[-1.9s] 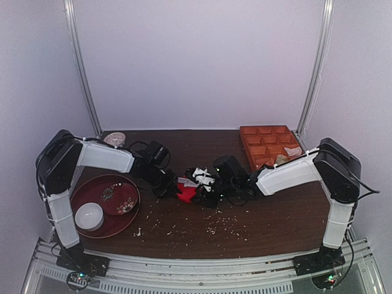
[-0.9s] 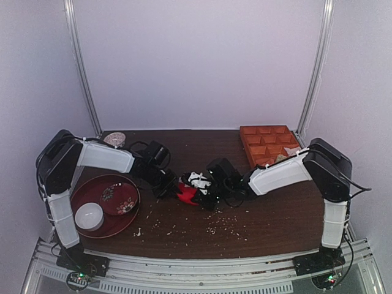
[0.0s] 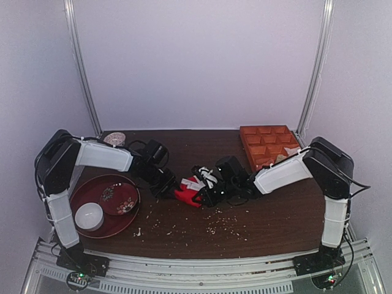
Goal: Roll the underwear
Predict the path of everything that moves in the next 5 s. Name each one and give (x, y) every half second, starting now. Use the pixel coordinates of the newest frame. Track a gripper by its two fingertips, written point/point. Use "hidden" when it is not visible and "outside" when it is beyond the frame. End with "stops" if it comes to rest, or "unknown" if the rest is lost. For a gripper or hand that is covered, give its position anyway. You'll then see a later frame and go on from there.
red underwear: (189, 191) (191, 190) (189, 185) (188, 184) (188, 183) (189, 183) (189, 183) stops
left gripper: (181, 190)/(177, 198) (179, 187)/(174, 195) (178, 184)/(172, 194) (172, 177)/(165, 187) (176, 176)/(167, 185) (184, 178)/(176, 187) (184, 183)/(174, 191) (184, 184)/(175, 195) (186, 181)/(179, 192) (187, 182)/(181, 190) (187, 183)/(183, 189)
right gripper: (192, 198)/(197, 203) (195, 196)/(200, 202) (195, 187)/(198, 191) (194, 184)/(197, 187) stops

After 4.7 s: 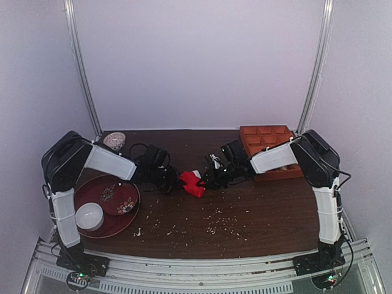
left gripper: (187, 183)/(183, 189) (187, 183)/(183, 189) (187, 183)/(183, 189) (187, 183)/(183, 188) (186, 183)/(183, 188) (186, 179)/(180, 187) (183, 175)/(178, 183) (187, 176)/(181, 185) (191, 177)/(184, 187) (193, 175)/(186, 186) (195, 173)/(188, 185)
right gripper: (197, 184)/(199, 187) (192, 183)/(195, 187) (189, 185)/(192, 188) (192, 190)/(195, 194) (191, 189)/(194, 193) (193, 187)/(196, 192) (195, 185)/(198, 188) (195, 183)/(198, 187) stops

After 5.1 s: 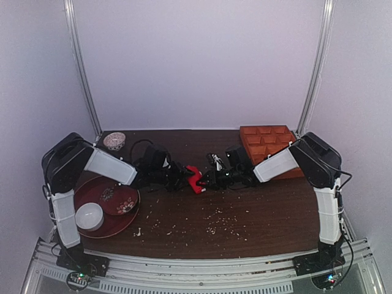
red underwear: (195, 179) (196, 179) (196, 179) (196, 178) (194, 169) (195, 161) (211, 137) (231, 137) (235, 144) stops
left gripper: (195, 173)/(189, 185) (198, 174)/(191, 185) (199, 176)/(195, 181) (199, 176)/(195, 181) (196, 167)/(193, 170) (198, 158)/(195, 160) (214, 134)/(212, 136) (234, 134)/(231, 136) (237, 141)/(235, 144) stops
right gripper: (196, 182)/(199, 186) (196, 182)/(199, 186) (196, 183)/(199, 186) (197, 179)/(200, 183) (204, 171)/(206, 174) (210, 162)/(212, 164) (233, 155)/(236, 159) (260, 155)/(263, 161) (273, 152)/(277, 158) (278, 134)/(280, 140) (279, 138)/(286, 144)

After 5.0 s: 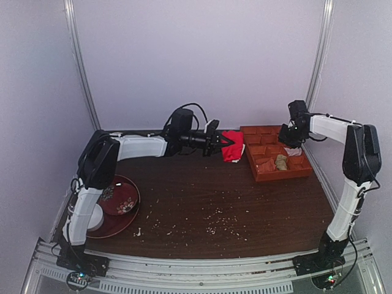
red underwear: (232, 146) (229, 146) (228, 144) (227, 145) (226, 144) (225, 147) (215, 143) (204, 143) (202, 152) (203, 164) (203, 170)
orange compartment tray: (274, 153) (274, 153) (274, 153) (274, 153) (275, 154) (271, 155) (254, 160) (228, 170) (225, 172) stops
left gripper: (235, 143)/(232, 145) (232, 142)/(229, 144) (231, 140)/(228, 142) (229, 141)/(227, 143) (229, 141)/(226, 142) (227, 142)/(225, 144) (218, 139)/(215, 141) (206, 139)/(204, 141) (205, 149)/(202, 151) (205, 161)/(202, 163) (205, 167)/(202, 170)
right gripper: (279, 139)/(286, 145) (282, 142)/(290, 148) (284, 150)/(292, 155) (285, 153)/(293, 158) (285, 157)/(293, 161) (281, 159)/(289, 163) (263, 163)/(271, 167) (237, 174)/(245, 177) (240, 167)/(247, 171) (246, 158)/(253, 161) (250, 153)/(256, 157)

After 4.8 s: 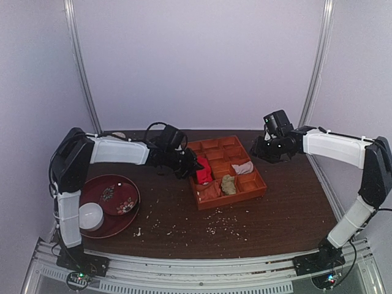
red underwear: (203, 170) (204, 170) (205, 171) (205, 171) (205, 172) (204, 173) (204, 174) (203, 174) (201, 175) (197, 176) (197, 175)
left gripper: (205, 167)/(202, 170) (205, 168)/(202, 170) (206, 168)/(202, 171) (206, 169)/(202, 172) (205, 171)/(201, 175) (205, 173)/(200, 177) (204, 174)/(199, 180) (204, 175)/(198, 181) (204, 175)/(196, 181) (198, 175)/(191, 180) (195, 171)/(188, 175)
right gripper: (250, 153)/(256, 156) (250, 154)/(256, 158) (250, 156)/(256, 159) (251, 157)/(256, 161) (251, 159)/(256, 163) stops

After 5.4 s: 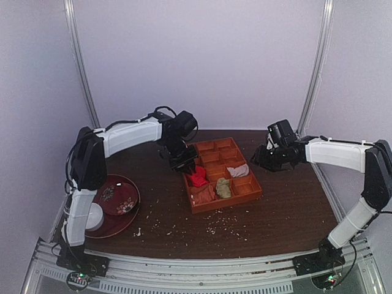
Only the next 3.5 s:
left gripper: (195, 172)/(191, 175) (196, 175)/(192, 178) (197, 178)/(192, 180) (200, 178)/(196, 181) (201, 180)/(195, 183) (201, 176)/(195, 179) (200, 177)/(194, 180) (201, 163)/(191, 167)
right gripper: (251, 161)/(256, 165) (251, 161)/(256, 165) (251, 162)/(256, 165) (251, 162)/(256, 165) (251, 162)/(256, 165) (251, 162)/(256, 165) (252, 160)/(257, 164) (252, 153)/(258, 158)

